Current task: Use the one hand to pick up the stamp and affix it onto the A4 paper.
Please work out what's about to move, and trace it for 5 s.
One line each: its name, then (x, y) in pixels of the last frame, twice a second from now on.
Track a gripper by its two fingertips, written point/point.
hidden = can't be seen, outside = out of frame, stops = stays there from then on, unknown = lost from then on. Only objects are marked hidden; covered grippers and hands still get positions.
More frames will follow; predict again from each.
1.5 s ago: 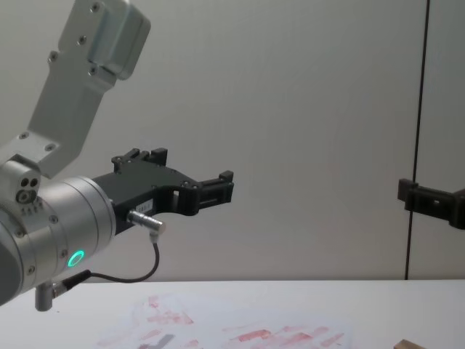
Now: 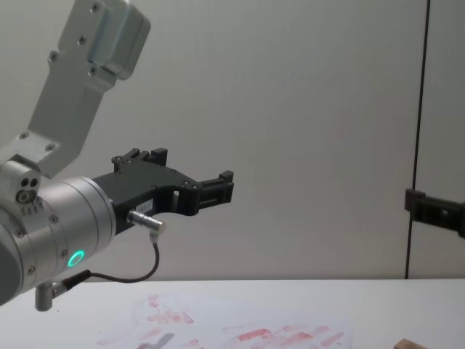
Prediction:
wooden block stamp: (413, 348) (413, 348) (413, 348) (413, 348) (413, 348) (413, 346) (413, 336) (382, 300) (338, 307) (311, 339) (304, 338)
robot's right gripper: (404, 203)/outside (427, 268)/outside (417, 327)/outside outside/(457, 330) outside/(445, 343) outside outside (369, 287)/(381, 281) (322, 305)/(334, 298) outside/(309, 348) outside

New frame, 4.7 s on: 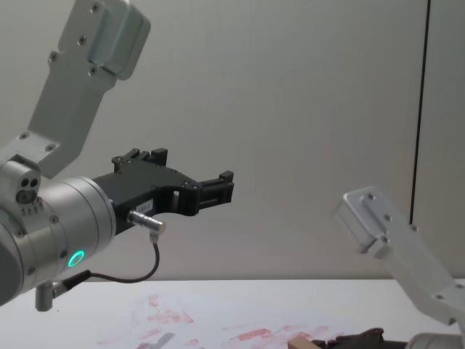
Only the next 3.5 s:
wooden block stamp: (304, 347) (303, 332) (303, 317) (325, 303) (384, 308) (426, 333) (430, 343) (427, 346)
robot's right gripper: outside outside outside (304, 291)/(317, 287) (376, 311)/(389, 306) (418, 339)/(431, 334) outside/(434, 347) outside/(442, 347)

